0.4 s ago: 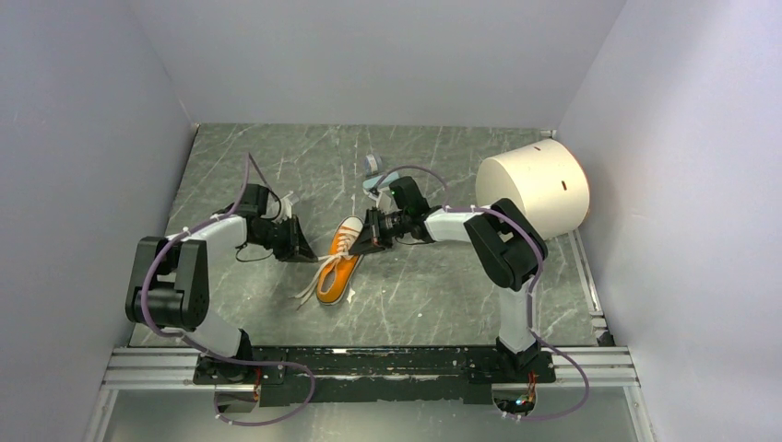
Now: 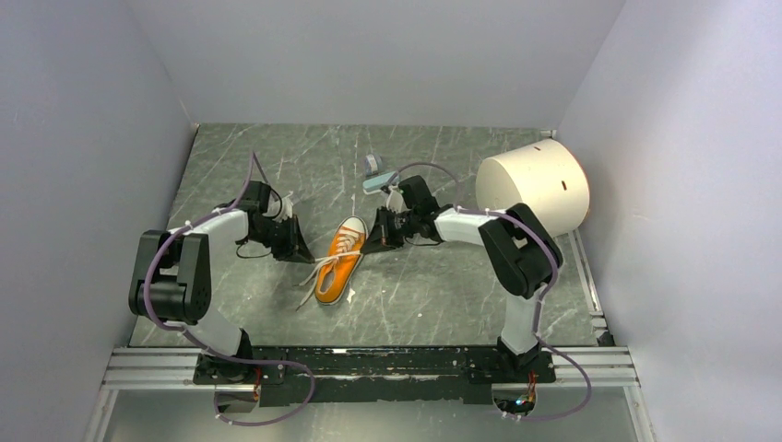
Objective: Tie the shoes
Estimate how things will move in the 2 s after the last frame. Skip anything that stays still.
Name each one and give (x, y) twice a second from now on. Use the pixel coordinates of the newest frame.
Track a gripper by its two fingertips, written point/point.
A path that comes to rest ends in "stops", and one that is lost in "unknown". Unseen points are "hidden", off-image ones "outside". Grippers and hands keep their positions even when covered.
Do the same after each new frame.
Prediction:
robot's left gripper: (313, 260)/(313, 260) (311, 265)/(311, 265) (307, 264)/(307, 264) (280, 248)/(306, 239) (322, 202)/(350, 203)
robot's right gripper: (363, 251)/(363, 251) (371, 251)/(371, 251) (371, 248)/(373, 248) (394, 227)/(422, 223) (422, 204)/(457, 197)

